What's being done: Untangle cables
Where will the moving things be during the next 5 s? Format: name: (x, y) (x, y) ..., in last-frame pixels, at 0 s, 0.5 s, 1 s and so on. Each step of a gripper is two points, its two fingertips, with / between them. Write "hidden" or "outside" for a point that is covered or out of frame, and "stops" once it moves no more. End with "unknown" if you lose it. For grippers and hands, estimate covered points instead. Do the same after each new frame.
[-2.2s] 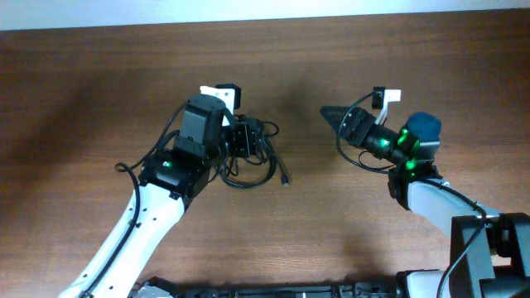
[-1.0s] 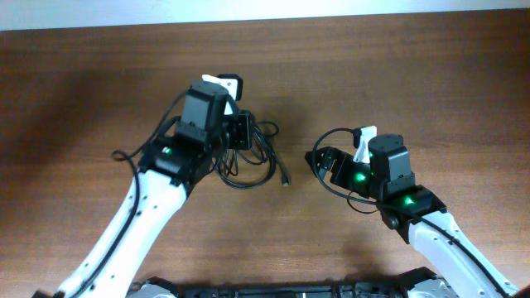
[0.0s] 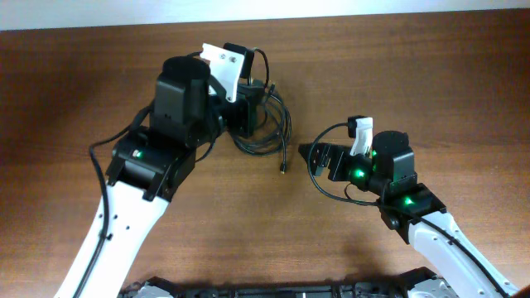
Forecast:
thin black cable: (261, 123) (263, 108) (265, 103) (271, 107) (276, 110) (288, 117) (307, 129) (319, 140) (319, 149) (316, 150) (329, 154)
coiled black cable: (261, 128) (258, 126) (255, 128) (260, 127) (264, 125) (271, 128) (281, 137) (288, 146) (293, 154) (251, 150) (251, 150)
black cable with silver plug: (258, 118) (259, 103) (257, 95) (260, 102) (263, 108) (269, 117) (280, 130) (289, 141) (296, 149) (253, 145) (253, 145)
robot's left gripper: (262, 92)/(262, 92) (274, 81)/(274, 81) (268, 81)/(268, 81) (236, 80)/(236, 80) (297, 115)/(297, 115) (257, 117)/(257, 117) (222, 121)/(265, 114) (258, 139)/(297, 137) (268, 149)/(272, 149) (225, 143)/(225, 143) (225, 143)/(225, 143)
robot's right gripper: (301, 149)/(326, 151) (276, 124)/(299, 119) (259, 124)/(280, 119) (240, 117)/(265, 102) (248, 83)/(277, 68) (282, 82)/(283, 82) (354, 87)/(354, 87) (392, 103)/(392, 103) (370, 117)/(370, 117) (398, 144)/(398, 145) (394, 145)/(395, 146)

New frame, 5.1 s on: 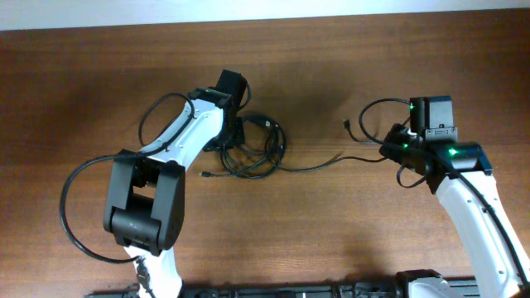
thin black cable: (331, 155) (346, 148) (352, 144) (352, 142) (364, 143) (424, 147) (480, 148) (512, 144) (486, 141) (482, 143) (482, 143)
robot's left gripper: (225, 143)/(225, 143) (226, 140)/(226, 140) (226, 141)/(226, 141) (227, 138)/(227, 138) (227, 138)/(228, 138) (228, 139)/(228, 139) (208, 140)/(244, 135) (208, 140)/(244, 135) (208, 140)/(244, 135) (207, 137)/(243, 132) (205, 126)/(243, 120)
robot's right gripper: (395, 144)/(398, 146) (386, 155)/(406, 174) (367, 120)/(395, 150) (329, 150)/(360, 164) (371, 149)/(372, 150) (447, 137)/(447, 137) (516, 117)/(516, 117) outside (512, 117)/outside (397, 132)/(425, 160) (326, 130)/(361, 142)

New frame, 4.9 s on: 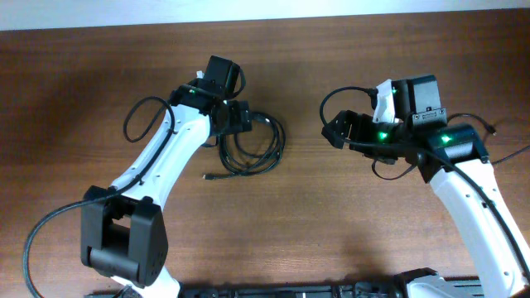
coiled black cable: (251, 147) (251, 147) (251, 147) (251, 147) (251, 147) (251, 147) (249, 143) (248, 140) (247, 136) (247, 132) (299, 125)
black cable with silver plug: (253, 142) (253, 142) (253, 142) (253, 142) (253, 142) (253, 142) (249, 136) (246, 125) (243, 114) (240, 103) (227, 98)
robot's left gripper: (205, 126)/(243, 119) (193, 119)/(232, 110) (176, 114)/(207, 104) (180, 124)/(203, 115) (216, 131)/(238, 126) (223, 133)/(238, 129) (227, 135)/(227, 135) (217, 106)/(217, 106) (214, 101)/(214, 101) (211, 79)/(211, 79) (155, 78)/(155, 78)
robot's right gripper: (325, 131)/(358, 143) (309, 132)/(342, 143) (282, 140)/(317, 146) (287, 141)/(323, 147) (293, 145)/(329, 150) (294, 146)/(330, 152) (294, 147)/(330, 152) (294, 147)/(330, 152) (280, 136)/(314, 139) (247, 136)/(271, 131) (343, 142)/(343, 142)

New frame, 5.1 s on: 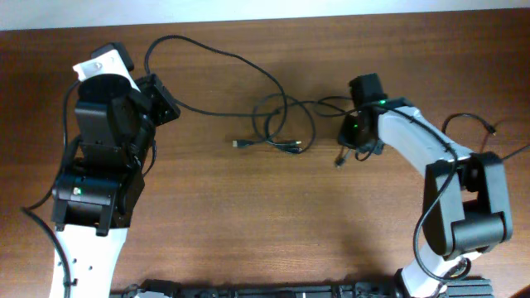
coiled black cable: (306, 124) (346, 125) (387, 123) (326, 131) (323, 137) (323, 137) (323, 137) (323, 136) (364, 92) (409, 54) (428, 54)
black cable with silver plug: (225, 98) (185, 100) (132, 91) (173, 106) (184, 111) (187, 115) (189, 119) stops
robot's left gripper: (154, 78)/(154, 78) (67, 91)/(67, 91) (86, 91)/(86, 91) (154, 108)/(154, 108) (185, 113)/(185, 113) (181, 113)/(181, 113) (182, 136)/(204, 123) (178, 138)/(208, 120) stops
robot's right gripper: (353, 143)/(353, 143) (435, 144)/(435, 144) (417, 138)/(417, 138) (352, 142)/(353, 142) (342, 131)/(361, 146) (312, 127)/(339, 131) (306, 122)/(335, 115) (293, 162)/(310, 150) (317, 120)/(317, 120) (407, 51)/(408, 51) (437, 45)/(476, 51)

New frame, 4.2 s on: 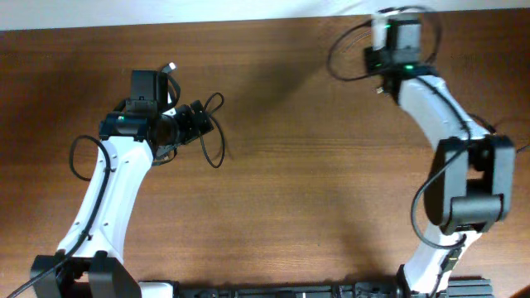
coiled black cable: (399, 54) (418, 54) (436, 54) stops
black cable with silver plug: (189, 120) (190, 119) (190, 118) (305, 135) (318, 136) (305, 132) (298, 132) (319, 114) (340, 95) (352, 84) (352, 84)
robot's left gripper: (176, 139)/(210, 119) (177, 138)/(209, 120) (201, 122)/(201, 122) (337, 128)/(337, 128) (225, 128)/(258, 122) (244, 123)/(282, 117) (223, 125)/(260, 116) (214, 132)/(251, 122) stops
robot's right gripper: (381, 44)/(381, 44) (416, 48)/(422, 49) (383, 71)/(419, 74) (392, 65)/(428, 70) (353, 89)/(389, 89) (323, 140)/(345, 140) (329, 141)/(334, 141) (372, 111)/(372, 111) (378, 73)/(380, 73) (394, 87)/(441, 89) (394, 135)/(444, 137)

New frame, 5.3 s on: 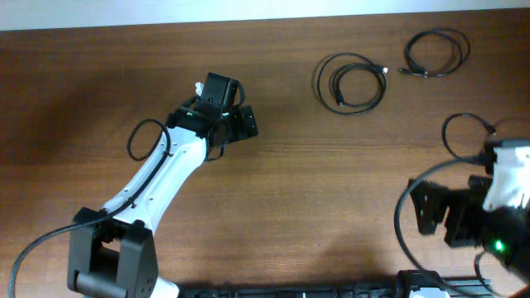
robot's right gripper: (410, 181)/(465, 178) (422, 260)/(482, 251) (417, 252)/(475, 246) (402, 262)/(454, 260) (393, 276)/(441, 273) (392, 280)/(440, 276) (398, 244)/(452, 232) (377, 173)/(426, 159) (368, 172)/(412, 159) stops

